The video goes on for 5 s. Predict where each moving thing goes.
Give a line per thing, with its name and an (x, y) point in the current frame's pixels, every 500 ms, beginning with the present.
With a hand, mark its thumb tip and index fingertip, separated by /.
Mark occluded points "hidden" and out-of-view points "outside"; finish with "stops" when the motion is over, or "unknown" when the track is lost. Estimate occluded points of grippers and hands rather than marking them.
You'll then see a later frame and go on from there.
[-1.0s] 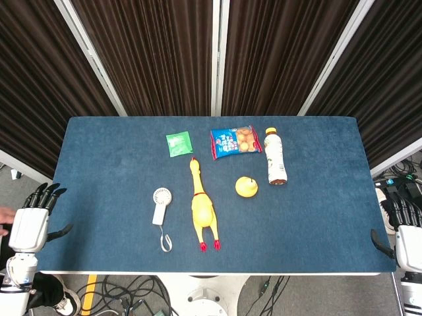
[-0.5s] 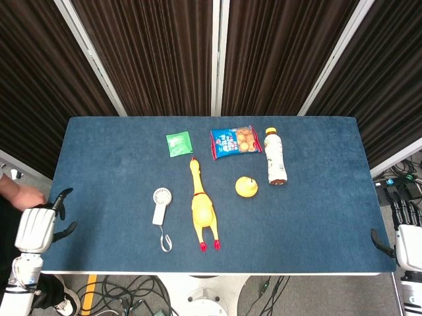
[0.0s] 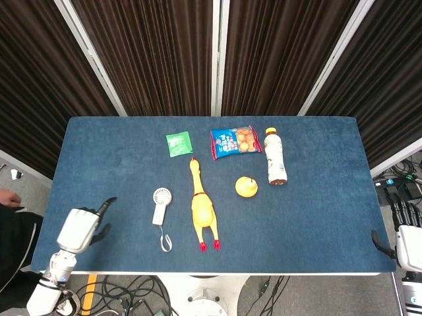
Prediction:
left robot hand: (109, 224)/(116, 198) (136, 234)/(147, 211) (141, 232)/(153, 208) (144, 230)/(158, 207) (142, 229)/(155, 206) (144, 228)/(157, 206) (147, 228)/(160, 206) (148, 228)/(160, 206) (148, 229)/(161, 206) (148, 229)/(161, 207) (134, 207)/(143, 182)

